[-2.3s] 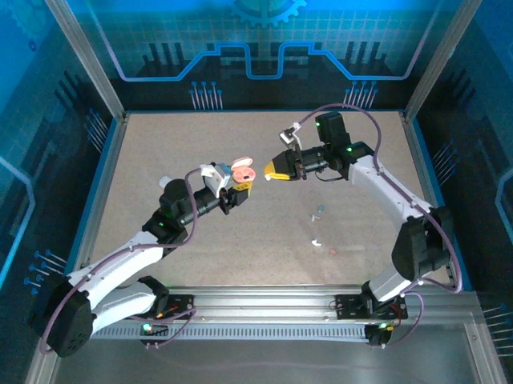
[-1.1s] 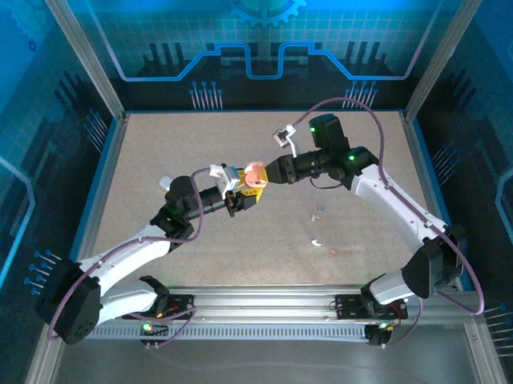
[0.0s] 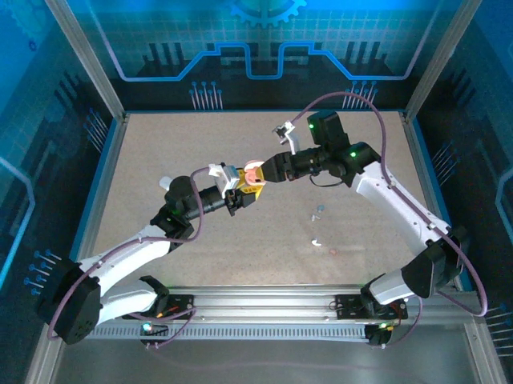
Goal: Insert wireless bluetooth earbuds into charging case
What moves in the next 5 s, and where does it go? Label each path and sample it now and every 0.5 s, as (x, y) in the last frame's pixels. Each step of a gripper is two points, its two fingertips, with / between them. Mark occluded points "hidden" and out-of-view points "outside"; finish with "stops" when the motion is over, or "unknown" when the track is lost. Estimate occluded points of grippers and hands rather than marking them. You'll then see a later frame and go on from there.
robot's right gripper: (258, 171)/(266, 170) (265, 162)/(274, 164) (257, 172)/(263, 175) (257, 175)/(262, 176) (258, 175)/(263, 176) (268, 167)/(279, 169) (333, 207)/(342, 214) (327, 233)/(338, 239) (324, 237)/(336, 243) (326, 243)/(337, 248) (329, 246)/(338, 249)

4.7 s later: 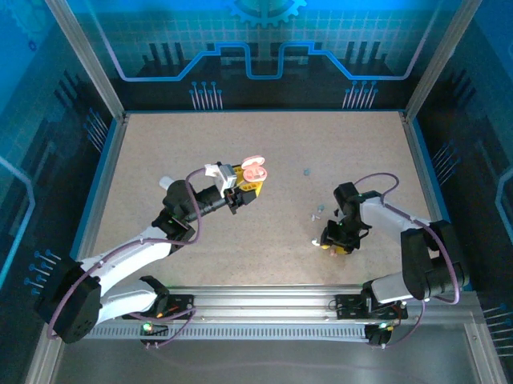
pink charging case: (254, 170) (254, 170) (254, 170) (255, 170) (258, 172) (266, 177) stops
pink earbud: (333, 252) (333, 252) (332, 254) (310, 221) (289, 191) (274, 180) (269, 181) stops
robot's left gripper: (254, 169)/(260, 179) (254, 169)/(260, 179) (254, 169)/(260, 179) (253, 168)/(260, 178) (256, 171)/(263, 180) (266, 177)/(273, 187) stops
robot's right gripper: (327, 246)/(338, 250) (330, 247)/(338, 250) (332, 248)/(336, 250) (310, 215)/(312, 216) (291, 183)/(292, 185) (271, 170)/(272, 171) (265, 175)/(267, 175) stops

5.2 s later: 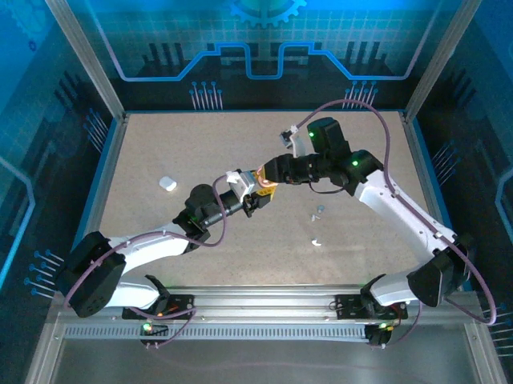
pink charging case: (267, 176) (268, 176) (269, 177) (270, 177) (271, 177) (271, 175) (272, 173) (281, 166) (280, 174) (261, 180) (260, 182)
robot's left gripper: (267, 175)/(274, 184) (267, 174)/(274, 184) (268, 177)/(275, 187) (269, 175)/(276, 185) (270, 173)/(276, 183) (271, 171)/(277, 181) (269, 168)/(277, 182) (262, 167)/(276, 187) (233, 159)/(255, 174) (220, 164)/(244, 173) (211, 163)/(235, 168)
robot's right gripper: (263, 171)/(270, 173) (279, 158)/(288, 160) (274, 153)/(283, 158) (270, 161)/(278, 166) (276, 170)/(282, 177) (272, 169)/(275, 175) (272, 169)/(274, 173) (284, 160)/(286, 164) (282, 168)/(286, 172) (263, 173)/(266, 177) (260, 176)/(267, 180)

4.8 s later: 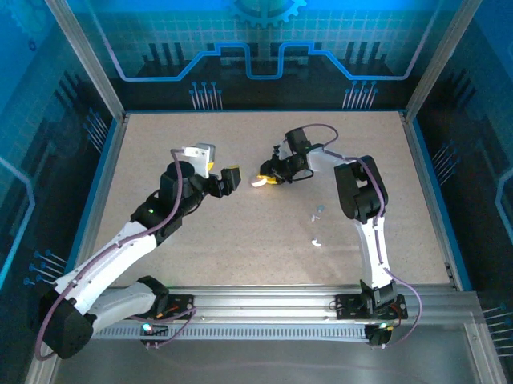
white charging case: hidden hidden hidden (168, 183) (168, 183) (169, 183) (170, 183) (170, 183) hidden (258, 186) (263, 189)
robot's left gripper: (211, 161)/(235, 167) (211, 163)/(235, 168) (198, 165)/(222, 165) (164, 183)/(182, 170) (159, 187)/(172, 174) (160, 190)/(173, 179) (160, 189)/(169, 182) (181, 178)/(192, 173) (235, 173)/(245, 179) (257, 184)/(262, 197) (259, 183)/(264, 196)
robot's right gripper: (261, 176)/(265, 179) (261, 176)/(269, 182) (262, 172)/(276, 178) (266, 155)/(282, 159) (276, 172)/(293, 176) (277, 172)/(294, 176) (277, 175)/(294, 179) (289, 178)/(306, 184) (314, 166)/(326, 176) (297, 164)/(307, 169) (268, 182)/(277, 183)

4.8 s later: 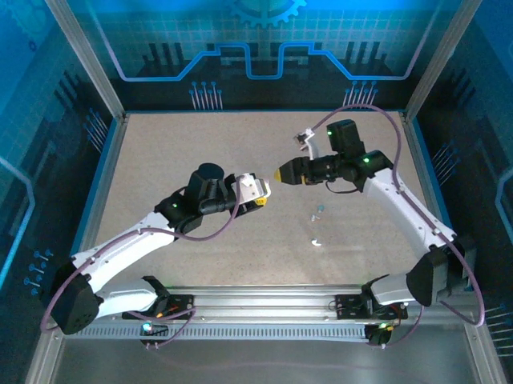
white charging case: (263, 189) (264, 189) (264, 189) (268, 183) (271, 170) (271, 163) (270, 162) (270, 162) (267, 171) (267, 176) (267, 176)
robot's left gripper: (259, 183)/(263, 196) (260, 181)/(264, 196) (259, 180)/(265, 197) (235, 171)/(251, 191) (253, 166)/(262, 171) (265, 163)/(268, 166) (270, 161)/(271, 163) (271, 162)/(272, 164) (265, 168)/(266, 171) (265, 175)/(267, 180) (265, 175)/(268, 181)
robot's right gripper: (276, 175)/(286, 176) (263, 184)/(271, 184) (261, 185)/(265, 185) (273, 182)/(275, 183) (274, 162)/(276, 162) (274, 157)/(275, 157) (274, 156)/(275, 155) (274, 157)/(274, 156) (278, 158)/(283, 155) (275, 176)/(284, 164) (272, 177)/(282, 164)

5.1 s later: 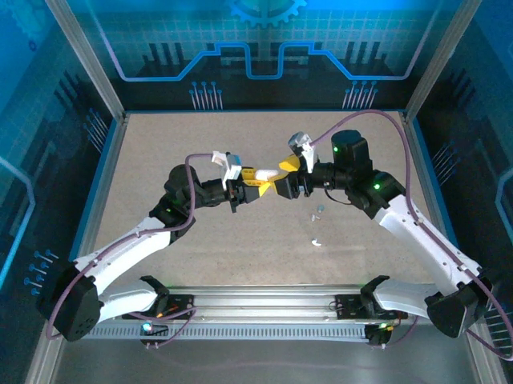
robot's right gripper: (272, 176)/(282, 164) (274, 172)/(284, 161) (276, 166)/(289, 156) (333, 153)/(350, 158) (308, 204)/(323, 207) (308, 211)/(324, 213) (308, 213)/(325, 215) (307, 213)/(323, 215) (304, 216)/(320, 218) (302, 223)/(317, 224) (301, 215)/(314, 217)

